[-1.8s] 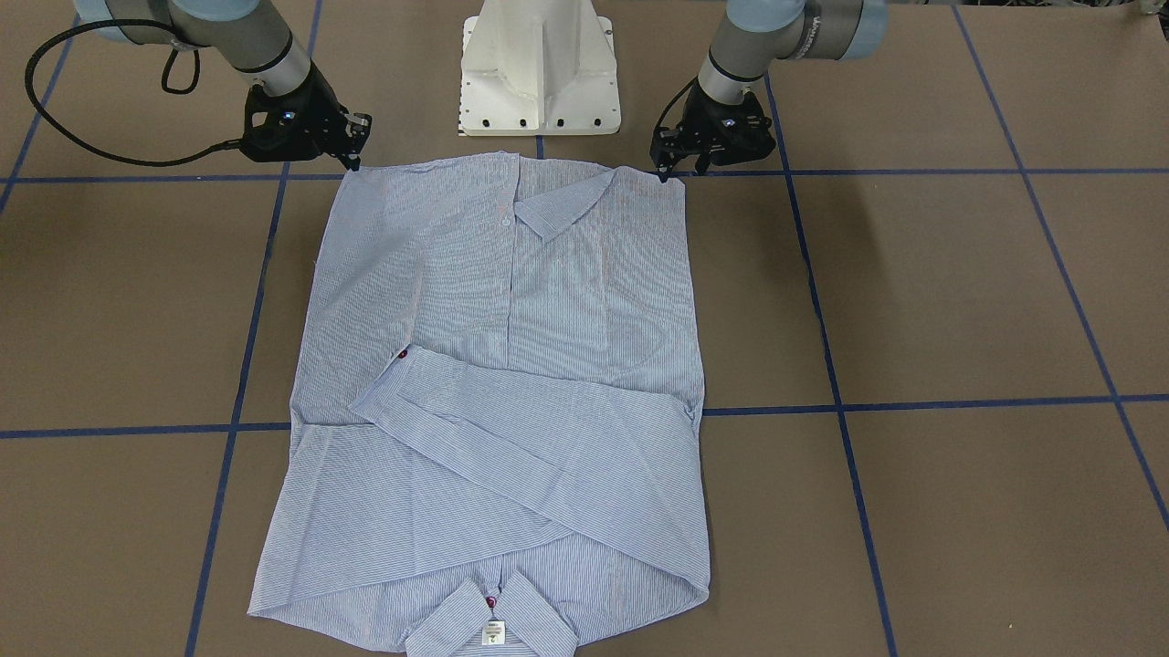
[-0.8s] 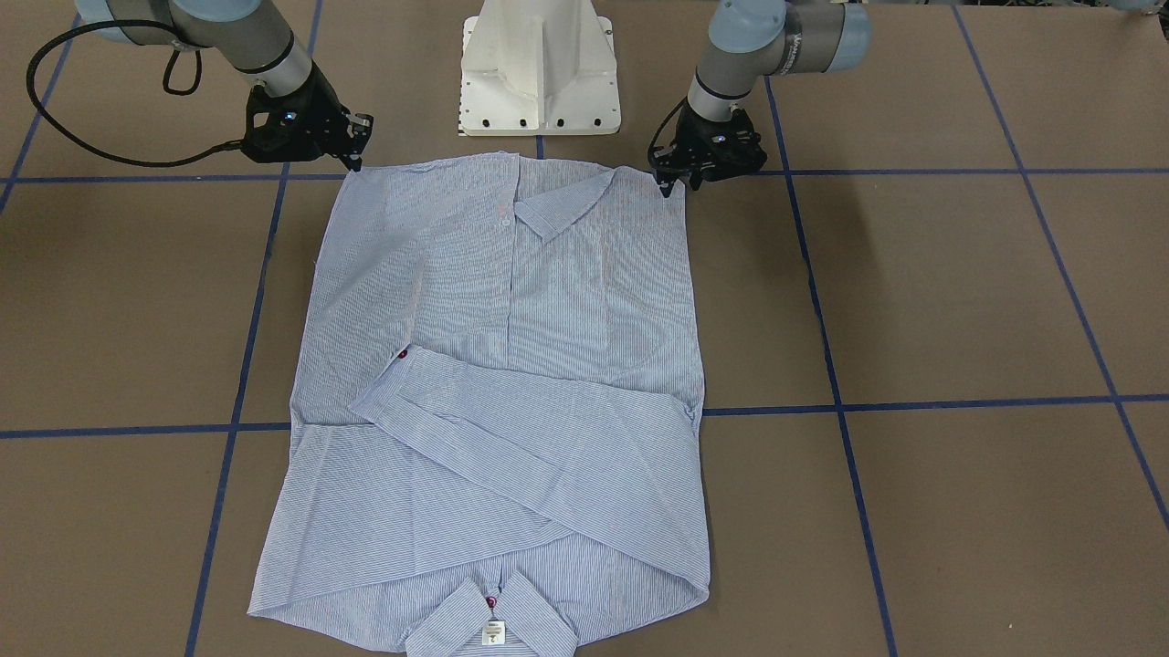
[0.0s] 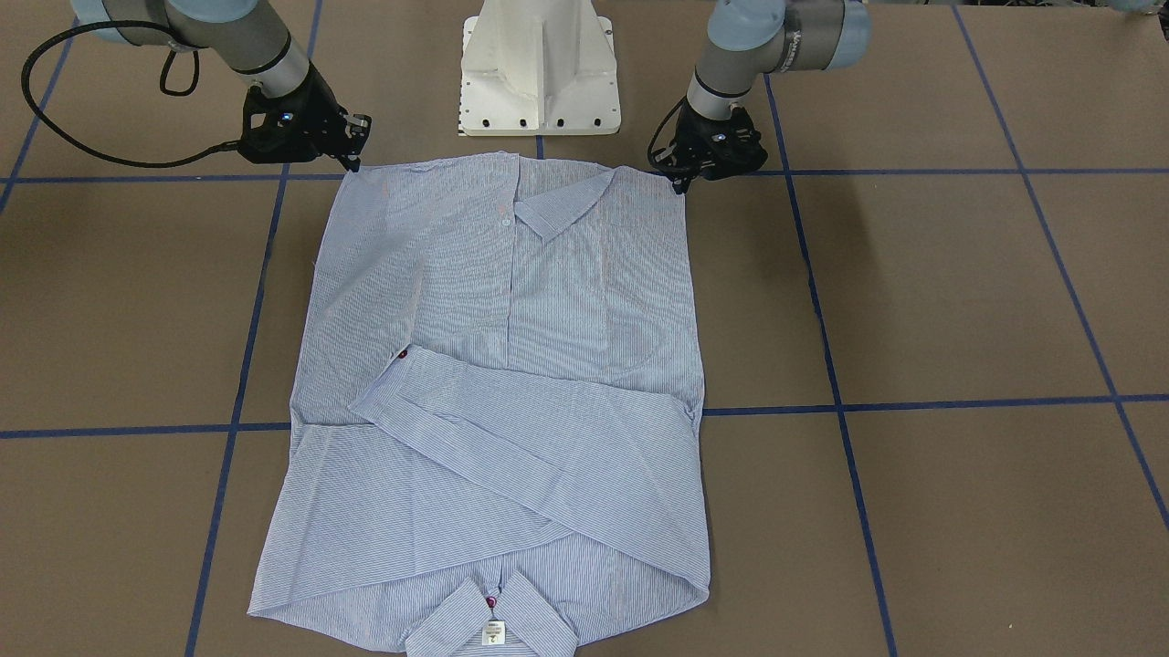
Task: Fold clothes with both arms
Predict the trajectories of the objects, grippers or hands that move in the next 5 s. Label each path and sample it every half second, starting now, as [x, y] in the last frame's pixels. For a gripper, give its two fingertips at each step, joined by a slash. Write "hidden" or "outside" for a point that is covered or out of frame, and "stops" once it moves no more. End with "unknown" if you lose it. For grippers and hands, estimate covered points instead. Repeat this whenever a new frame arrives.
light blue striped shirt: [497, 405] [500, 400] [508, 375] [516, 348] [525, 313] [532, 285] [532, 290] [533, 295] [534, 315] [535, 337] [536, 354]
robot's left gripper: [679, 192]/[678, 192] [677, 172]/[676, 172] [680, 143]/[679, 143] [688, 105]/[687, 105] [679, 63]/[678, 63] [678, 31]/[677, 32] [670, 55]/[669, 55] [685, 115]/[685, 115] [713, 154]/[712, 154] [721, 179]/[720, 179] [745, 220]/[744, 220]
robot's right gripper: [356, 169]/[355, 169] [355, 160]/[354, 160] [360, 130]/[359, 130] [363, 95]/[362, 95] [364, 72]/[364, 72] [361, 48]/[360, 48] [355, 91]/[354, 91] [356, 154]/[356, 154] [338, 197]/[337, 197] [331, 229]/[330, 229] [334, 282]/[333, 282]

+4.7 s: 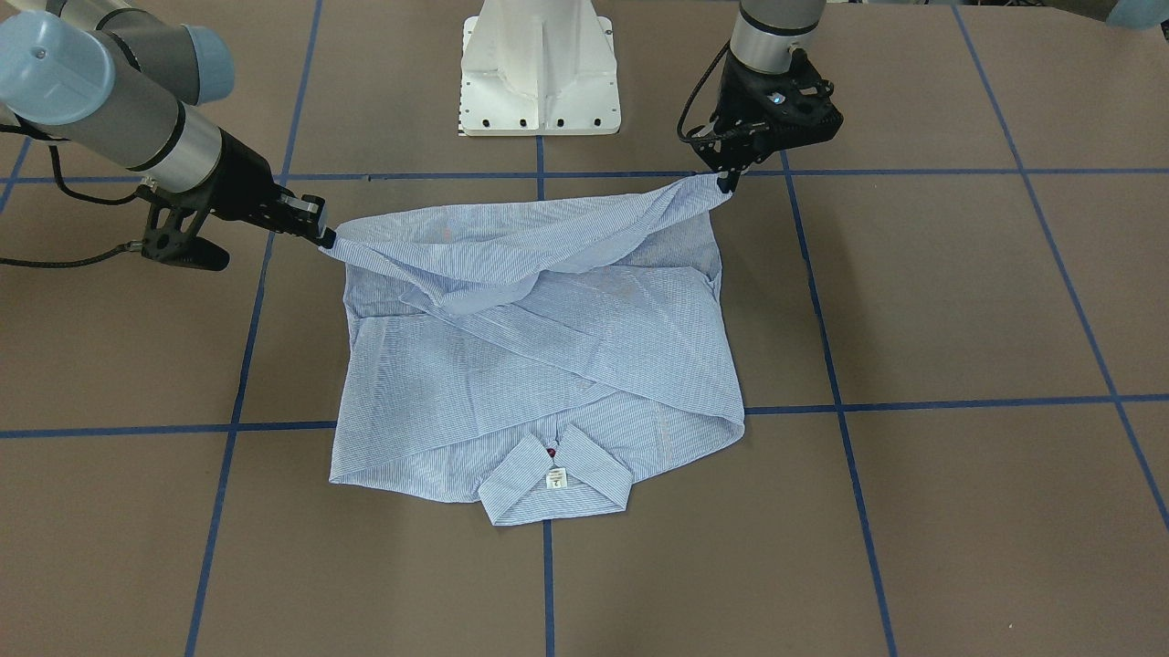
light blue striped shirt: [535, 345] [537, 358] [537, 364] [537, 369] stops
robot's left gripper: [726, 191]/[725, 191] [753, 249]/[752, 249] [754, 338]/[753, 338] [759, 385]/[758, 386] [768, 401]/[767, 402] [755, 407]/[754, 407] [752, 413]/[751, 413] [790, 405]/[742, 415] [810, 366]/[744, 376] [810, 357]/[744, 367] [809, 356]/[743, 366]
robot's right gripper: [331, 245]/[331, 245] [341, 310]/[340, 310] [347, 374]/[347, 374] [341, 404]/[340, 404] [342, 424]/[342, 424] [332, 431]/[331, 431] [332, 432]/[329, 431] [353, 434]/[305, 425] [374, 363]/[313, 357] [368, 288]/[310, 286] [380, 263]/[324, 263]

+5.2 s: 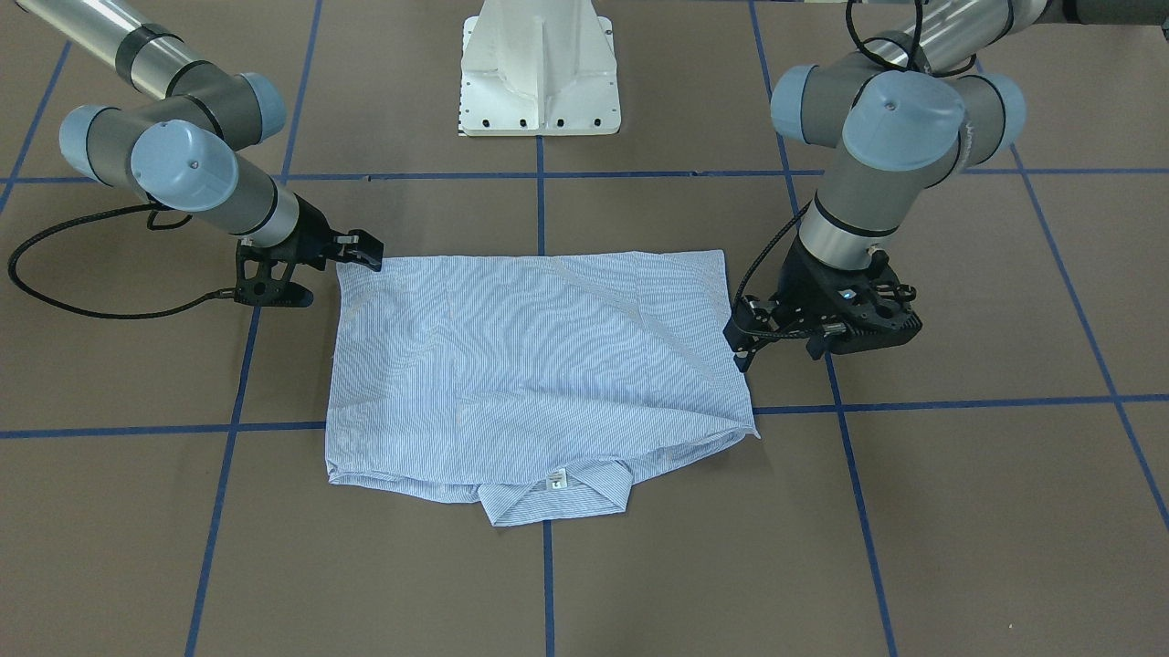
light blue striped shirt: [535, 374] [535, 374] [514, 353] [480, 320] [450, 290] [444, 278] [437, 266] stops
robot's left gripper: [809, 356]/[742, 366] [809, 356]/[743, 366] [810, 356]/[743, 366] [812, 340]/[744, 350] [814, 326]/[745, 336] [801, 311]/[733, 318] [718, 246]/[659, 253] [653, 210]/[602, 220] [648, 223]/[606, 234] [660, 226]/[621, 237] [654, 225]/[621, 234]
robot's right gripper: [378, 267]/[325, 266] [367, 273]/[342, 273] [353, 271]/[352, 271] [336, 221]/[335, 221] [313, 131]/[312, 131] [324, 95]/[316, 95] [352, 136]/[301, 142] [335, 156]/[279, 167] stops

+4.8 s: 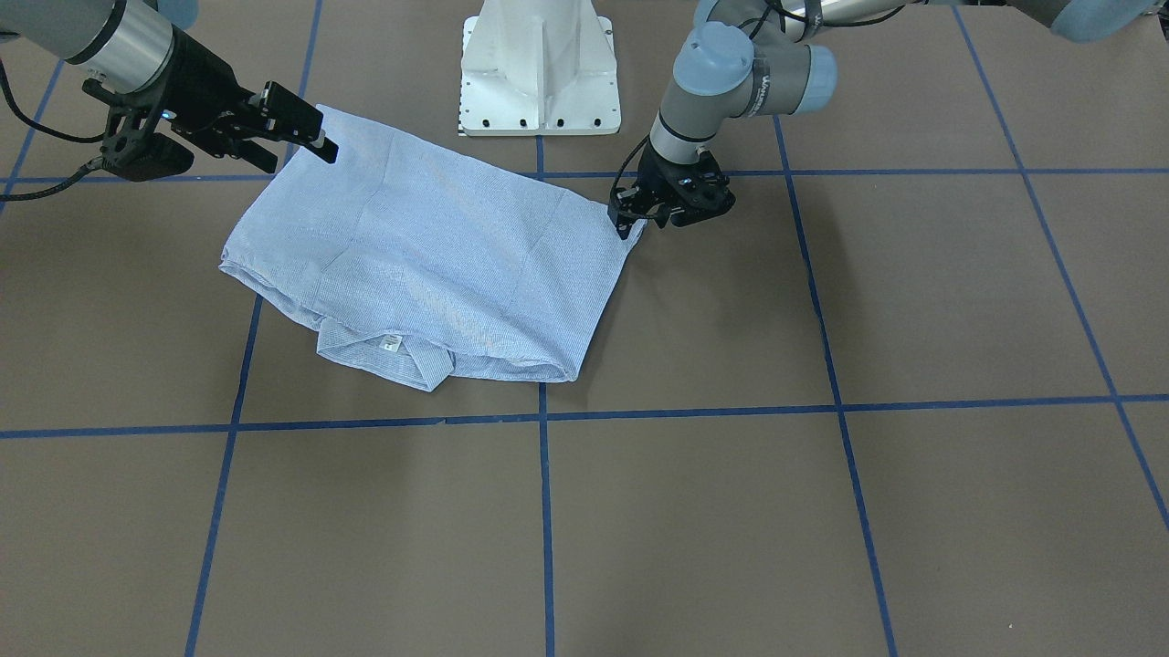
light blue striped shirt: [433, 259] [438, 259] [442, 259] [454, 268] [489, 304] [506, 345] [518, 379] stops
robot's left gripper: [657, 226]/[622, 236] [647, 223]/[620, 230] [629, 213]/[628, 213] [661, 246]/[661, 246] [670, 367]/[669, 367] [665, 488]/[664, 488] [639, 535]/[638, 535] [638, 532]/[607, 534] [696, 491]/[628, 495] [748, 420]/[683, 422] [784, 354]/[720, 354]
robot's right gripper: [335, 158]/[279, 168] [329, 161]/[273, 171] [326, 164]/[270, 173] [324, 168]/[268, 176] [322, 172]/[266, 180] [319, 173]/[263, 181] [318, 175]/[262, 183] [315, 185]/[259, 193] [323, 200]/[265, 207] [378, 219]/[317, 227] [421, 258]/[362, 264]

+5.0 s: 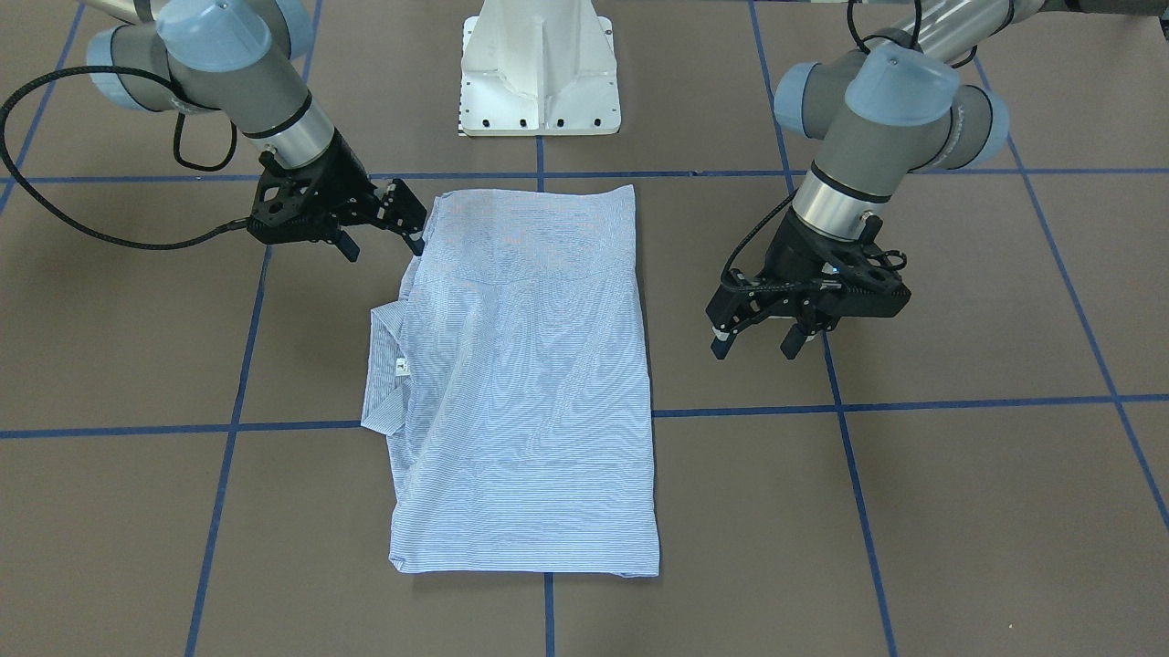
robot's left gripper: [783, 358]/[719, 357] [792, 337]/[728, 336] [795, 335]/[731, 334] [792, 329]/[729, 327] [805, 310]/[744, 307] stops
robot's right gripper: [419, 254]/[360, 260] [437, 284]/[378, 286] [444, 284]/[389, 285] [444, 286]/[398, 287] [453, 286]/[406, 289] [456, 291]/[409, 295] [446, 303]/[401, 306] [437, 307]/[409, 309] [420, 311]/[420, 311] [406, 314]/[406, 314] [390, 299]/[389, 299]

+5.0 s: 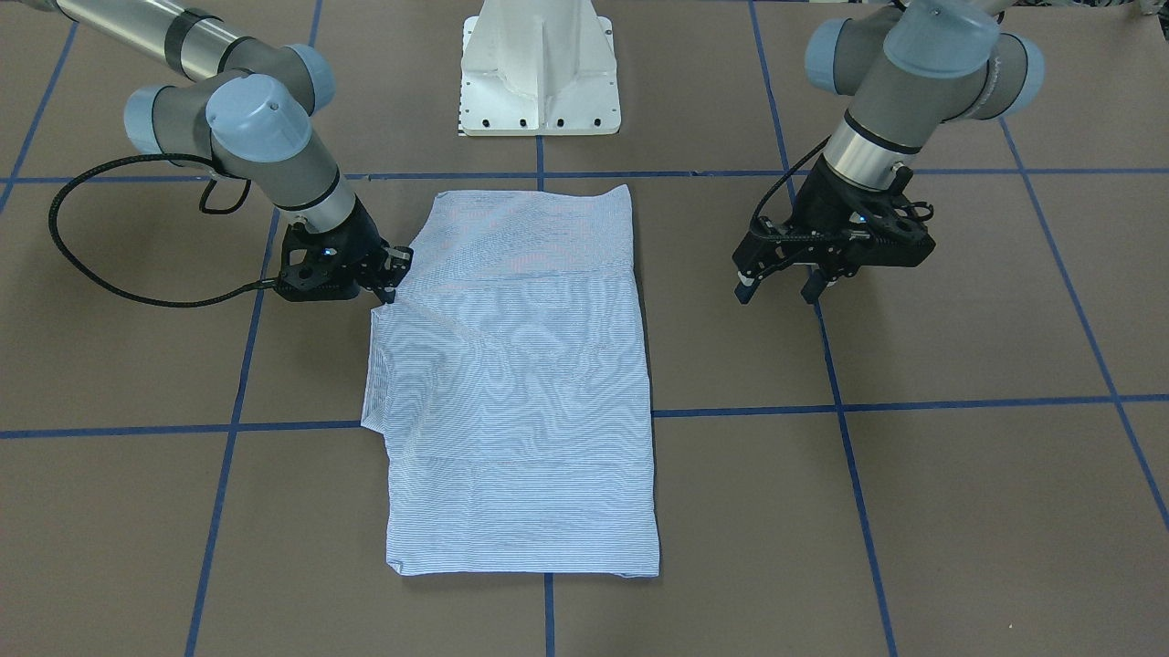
robot's left gripper: [803, 301]/[742, 300] [801, 300]/[740, 299] [755, 274]/[695, 269] [681, 231]/[627, 229] [659, 222]/[608, 222] [648, 219]/[607, 219] [642, 217]/[606, 217] [639, 217]/[607, 216] [634, 210]/[606, 210] [626, 207]/[609, 207] [613, 196]/[613, 196]
robot's right gripper: [391, 300]/[390, 300] [395, 293]/[385, 294] [434, 281]/[383, 285] [443, 266]/[380, 274] [443, 258]/[380, 266] [440, 257]/[378, 266] [439, 258]/[376, 266] [436, 259]/[373, 267] [434, 260]/[370, 267] [431, 261]/[368, 268] [447, 256]/[390, 249]

